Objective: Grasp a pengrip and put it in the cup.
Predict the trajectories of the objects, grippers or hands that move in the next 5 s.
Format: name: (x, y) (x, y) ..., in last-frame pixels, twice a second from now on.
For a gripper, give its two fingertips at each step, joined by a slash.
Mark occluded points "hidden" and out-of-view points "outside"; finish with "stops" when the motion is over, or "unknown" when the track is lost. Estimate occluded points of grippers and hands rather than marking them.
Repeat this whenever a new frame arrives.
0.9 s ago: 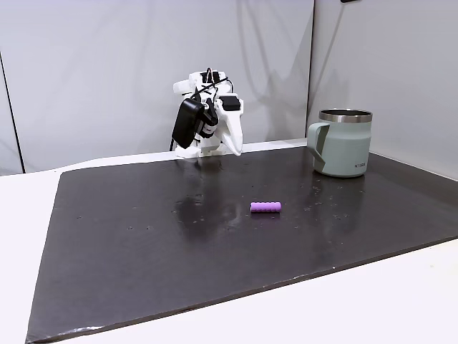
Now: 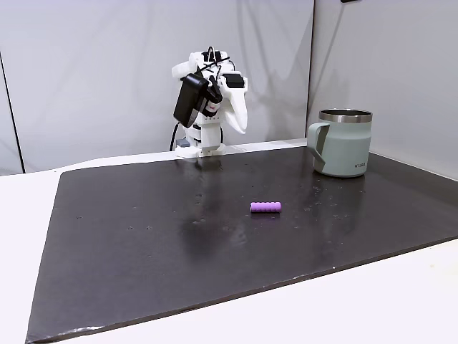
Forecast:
purple pen grip: (266, 207) (266, 207) (266, 207) (266, 207) (266, 207) (267, 208) (268, 208) (292, 163) (320, 106) (344, 97) (348, 105)
white robot gripper: (244, 132)/(242, 133) (250, 146)/(247, 145) (248, 167)/(246, 162) (243, 192)/(240, 183) (256, 196)/(253, 187) (261, 210)/(258, 202) (266, 211)/(264, 207) (292, 164)/(287, 162) (322, 106)/(315, 106) (346, 95)/(338, 96) (357, 100)/(345, 104)

